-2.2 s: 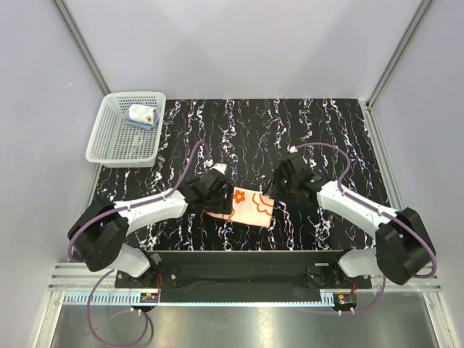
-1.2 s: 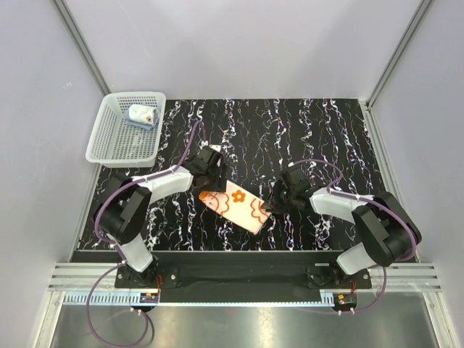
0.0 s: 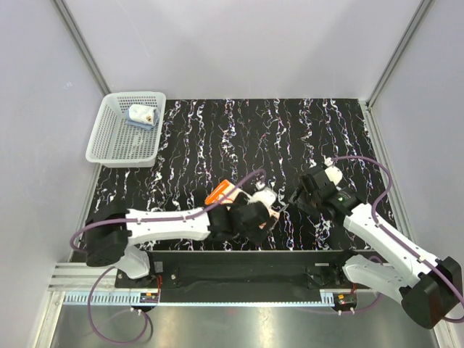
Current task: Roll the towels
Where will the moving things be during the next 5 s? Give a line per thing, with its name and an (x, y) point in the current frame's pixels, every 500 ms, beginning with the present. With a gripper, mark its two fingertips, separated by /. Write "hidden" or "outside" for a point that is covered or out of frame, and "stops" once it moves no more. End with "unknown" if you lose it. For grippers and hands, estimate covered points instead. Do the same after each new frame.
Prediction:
orange and white floral towel: (243, 210) (243, 210) (243, 210) (243, 210) (243, 211) (241, 209) (241, 208) (240, 208) (239, 208) (237, 206) (235, 204)
robot's left gripper: (243, 216)/(263, 231) (259, 232)/(274, 247) (259, 232)/(270, 243) (259, 232)/(267, 238) (260, 236)/(260, 236) (257, 237)/(257, 237) (251, 233)/(251, 233) (251, 233)/(251, 233) (245, 230)/(245, 230) (243, 231)/(243, 231) (240, 229)/(240, 229)
robot's right gripper: (290, 198)/(303, 207) (293, 201)/(307, 210) (293, 202)/(307, 211) (291, 201)/(309, 213) (286, 203)/(304, 215) (268, 213)/(282, 225) (270, 219)/(272, 221) (272, 207)/(287, 217) (276, 200)/(284, 204) (261, 214)/(264, 215) (253, 217)/(255, 218)

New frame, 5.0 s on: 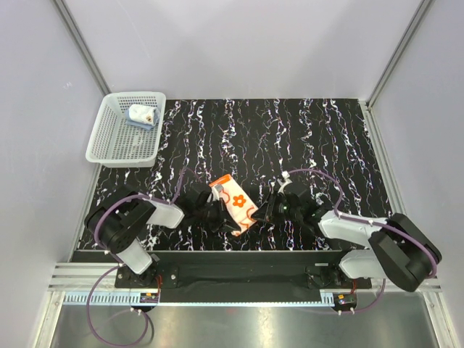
orange and white floral towel: (235, 204) (233, 203) (230, 201) (228, 200) (228, 200) (227, 199) (227, 198) (227, 197) (228, 194) (227, 192) (222, 193)
robot's left gripper: (240, 229)/(240, 229) (238, 231)/(241, 228) (221, 226)/(227, 224) (223, 218)/(226, 218) (246, 222)/(247, 223) (238, 218)/(239, 218) (234, 216)/(239, 218) (226, 216)/(234, 218) (228, 213)/(241, 218) (232, 215)/(244, 220) (236, 217)/(241, 219)
robot's right gripper: (252, 217)/(254, 218) (249, 216)/(250, 217) (249, 214)/(250, 215) (248, 213)/(249, 214) (248, 213)/(249, 213) (247, 212)/(248, 213) (246, 212)/(246, 213) (245, 212)/(245, 212) (245, 210)/(246, 211) (246, 204)/(247, 204) (244, 200)/(245, 200)

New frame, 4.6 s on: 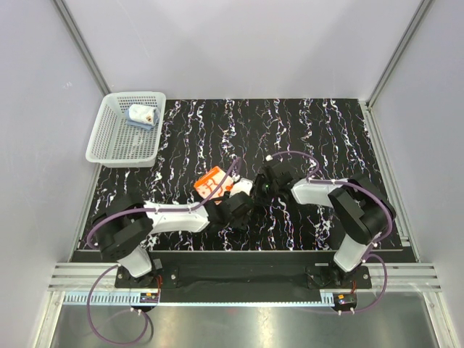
orange and white floral towel: (225, 191) (221, 194) (232, 206) (236, 213) (236, 216) (235, 217) (234, 217) (232, 216) stops
robot's left gripper: (233, 216)/(245, 220) (237, 218)/(239, 218) (244, 225)/(245, 225) (250, 238)/(251, 238) (244, 236)/(245, 236) (245, 234)/(246, 234) (242, 235)/(245, 234) (237, 229)/(252, 233) (235, 226)/(251, 236) (238, 234)/(243, 238) (239, 238)/(241, 240)
robot's right gripper: (246, 202)/(247, 203) (244, 199)/(245, 200) (249, 195)/(262, 199) (269, 181)/(286, 187) (265, 214)/(281, 221) (252, 219)/(266, 225) (254, 221)/(256, 222) (253, 221)/(255, 221) (253, 222)/(255, 223) (254, 222)/(256, 223) (250, 220)/(259, 223)

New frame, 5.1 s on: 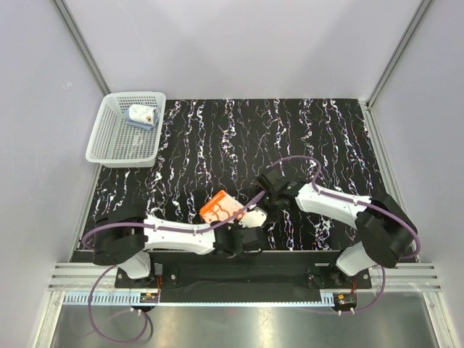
robot's left gripper: (239, 240)/(241, 241) (236, 237)/(237, 238) (239, 234)/(241, 234) (237, 235)/(238, 234) (235, 234)/(236, 233) (234, 233)/(234, 232) (234, 232)/(235, 231) (229, 228)/(237, 223) (216, 219)/(232, 222) (229, 222)/(243, 232) (236, 224)/(248, 233)
robot's right gripper: (248, 219)/(261, 222) (255, 200)/(272, 206) (252, 215)/(265, 220) (244, 217)/(254, 223) (239, 215)/(249, 221) (244, 218)/(252, 223) (241, 217)/(242, 218) (242, 214)/(243, 215) (242, 216)/(244, 217) stops

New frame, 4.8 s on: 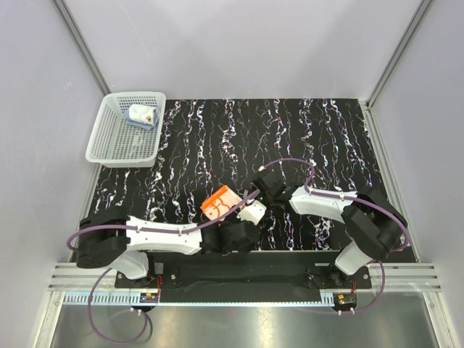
orange and white floral towel: (225, 208) (225, 208) (225, 208) (226, 209) (229, 212) (233, 214) stops
robot's left gripper: (236, 222)/(249, 232) (234, 224)/(246, 232) (230, 224)/(239, 229) (232, 226)/(237, 229) (233, 228)/(237, 230) (234, 232)/(237, 233) (239, 230)/(242, 231) (238, 228)/(240, 227) (238, 226)/(240, 225) (238, 227)/(240, 225) (223, 217)/(238, 216)
robot's right gripper: (244, 218)/(246, 218) (244, 218)/(246, 219) (242, 217)/(244, 218) (243, 217)/(244, 218) (248, 211)/(258, 214) (258, 199)/(273, 204) (262, 199)/(277, 205) (249, 209)/(262, 216) (242, 213)/(255, 219) (242, 214)/(246, 215) (243, 212)/(247, 213)

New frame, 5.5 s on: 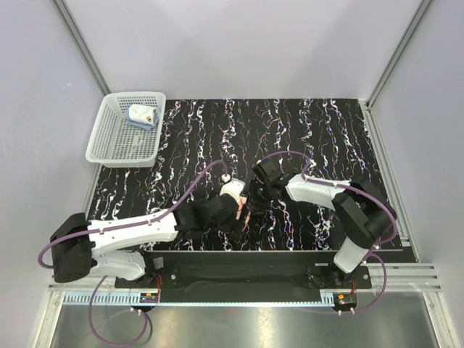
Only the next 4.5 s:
orange and white floral towel: (235, 212) (235, 212) (234, 212) (237, 212) (240, 213) (243, 213) stops
robot's left gripper: (225, 214)/(244, 224) (235, 222)/(248, 231) (239, 225)/(241, 226) (239, 223)/(240, 224) (239, 221)/(241, 222) (243, 221)/(244, 221) (247, 221)/(247, 220) (233, 212)/(242, 211) (231, 214)/(244, 220) (238, 217)/(250, 224)
robot's right gripper: (244, 213)/(247, 214) (244, 213)/(248, 214) (242, 213)/(249, 215) (244, 202)/(265, 207) (252, 209)/(269, 216) (247, 208)/(261, 215) (250, 210)/(255, 213) stops

